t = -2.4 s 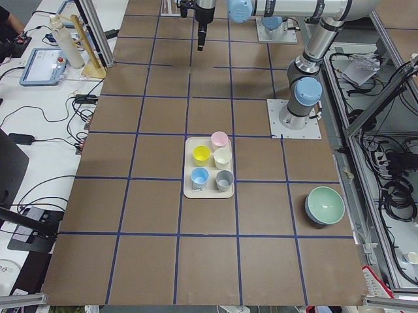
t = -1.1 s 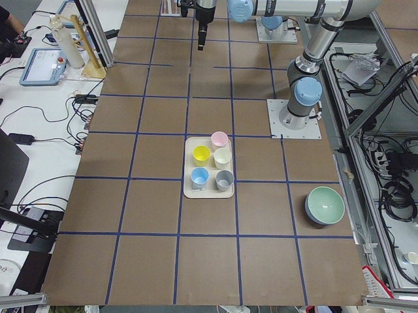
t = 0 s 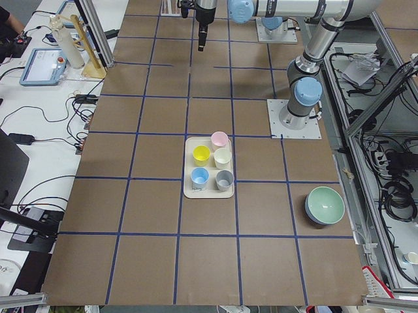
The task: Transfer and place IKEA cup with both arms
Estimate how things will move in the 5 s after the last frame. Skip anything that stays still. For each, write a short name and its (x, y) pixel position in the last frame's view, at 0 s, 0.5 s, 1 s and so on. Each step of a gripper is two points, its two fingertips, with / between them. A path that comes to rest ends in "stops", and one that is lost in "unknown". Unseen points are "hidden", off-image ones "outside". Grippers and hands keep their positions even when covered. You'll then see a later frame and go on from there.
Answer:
robot's left gripper: (200, 51)/(201, 39) (200, 51)/(200, 39) (199, 54)/(201, 39) (199, 53)/(199, 34) (198, 41)/(196, 20) (195, 19)/outside (196, 6)/outside outside outside outside outside
robot's right gripper: outside outside outside outside outside (190, 4)/(190, 5) outside outside outside outside outside

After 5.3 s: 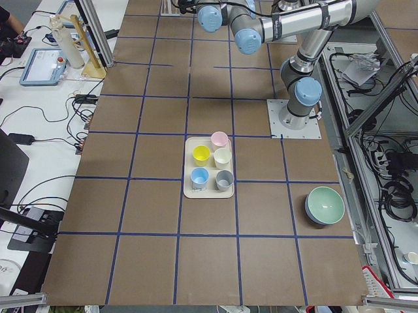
light blue cup: hidden hidden hidden hidden (203, 93) (201, 122) (201, 128) (200, 134) (200, 139) stops
robot's left gripper: outside outside (196, 9)/(196, 8) (198, 52)/(198, 51) (204, 95)/(204, 94) (202, 118)/(202, 118) (203, 130)/(203, 129) (200, 135)/(200, 134) (199, 135)/(199, 134) (199, 134)/(199, 133) (196, 132)/(196, 121)
robot's right gripper: outside/(202, 1) outside/(197, 1) outside outside/(195, 2) outside outside outside stops

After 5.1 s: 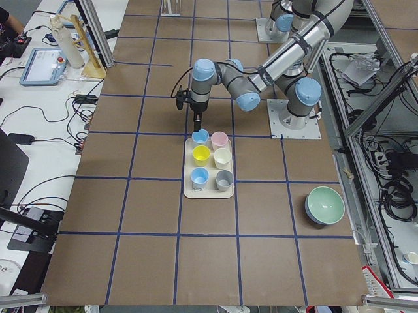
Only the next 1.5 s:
robot's left gripper: (196, 127)/(196, 114) (193, 86)/(192, 73) (195, 54)/(194, 41) (197, 43)/(197, 30)

